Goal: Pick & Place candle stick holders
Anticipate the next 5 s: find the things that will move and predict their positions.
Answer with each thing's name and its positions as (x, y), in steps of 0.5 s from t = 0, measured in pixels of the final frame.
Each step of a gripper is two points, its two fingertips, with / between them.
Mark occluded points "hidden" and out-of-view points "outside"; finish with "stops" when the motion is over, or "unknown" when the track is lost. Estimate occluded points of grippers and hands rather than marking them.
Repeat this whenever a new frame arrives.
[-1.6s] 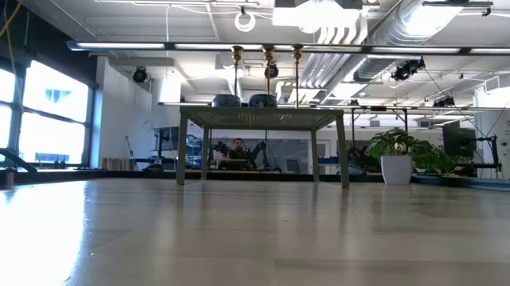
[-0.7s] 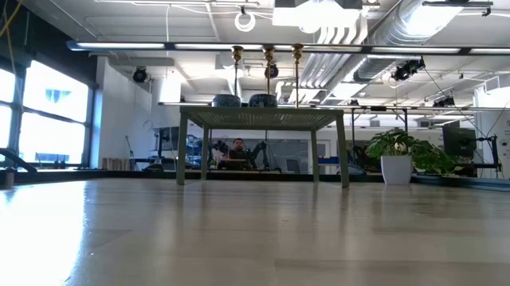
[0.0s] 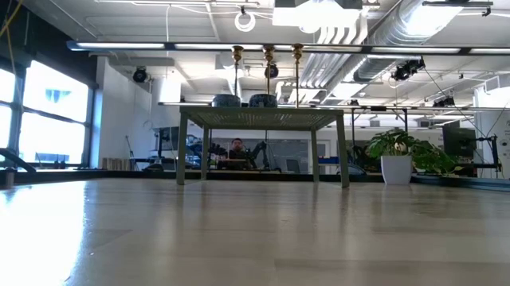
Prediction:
blue and white ceramic holder: hidden hidden hidden hidden hidden hidden hidden hidden hidden (311, 57) (308, 89)
robot's right gripper: outside outside outside outside outside outside outside outside (323, 17)/(324, 7) (310, 78)/(309, 68) (309, 102)/(308, 94)

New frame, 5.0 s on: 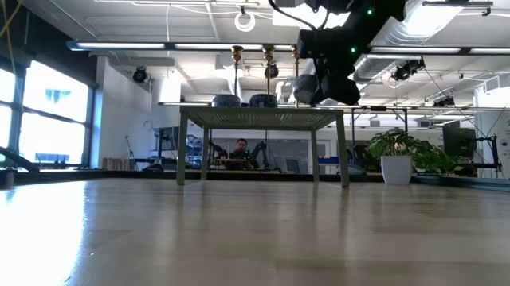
blue and white ceramic holder: (308, 89) (306, 93) (305, 96) (306, 96) (304, 96) (303, 96) (298, 96) stops
grey-green metal shelf rack: (262, 133) (259, 133) (256, 133) (256, 133) (256, 133) (254, 132) stops
robot's right gripper: (309, 102)/(308, 94) (312, 114)/(310, 107) (305, 113)/(305, 107) (307, 113)/(308, 107) (307, 114)/(306, 107) (306, 115)/(305, 107) (301, 115)/(300, 105) (305, 107)/(303, 98) (304, 105)/(303, 96) (305, 89)/(304, 81) outside

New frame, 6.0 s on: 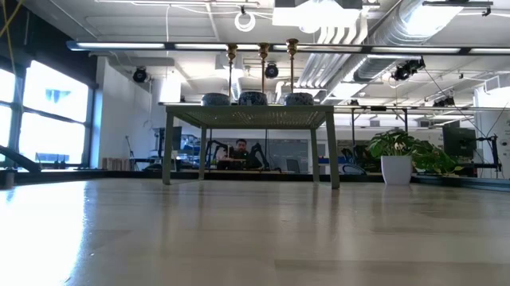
robot's left gripper: outside outside outside outside outside outside (76, 22)/(76, 22) (79, 64)/(79, 64) stops
robot's right gripper: outside outside outside outside outside outside (415, 26)/(415, 26) (407, 61)/(407, 61) stops

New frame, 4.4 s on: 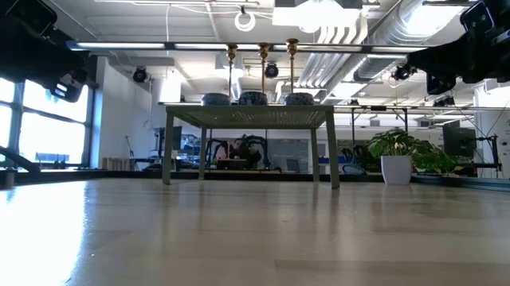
robot's left gripper: (78, 62)/(78, 62) (78, 62)/(78, 62) (78, 62)/(78, 62) (79, 61)/(79, 61) (122, 69)/(122, 68) (128, 66)/(128, 66) stops

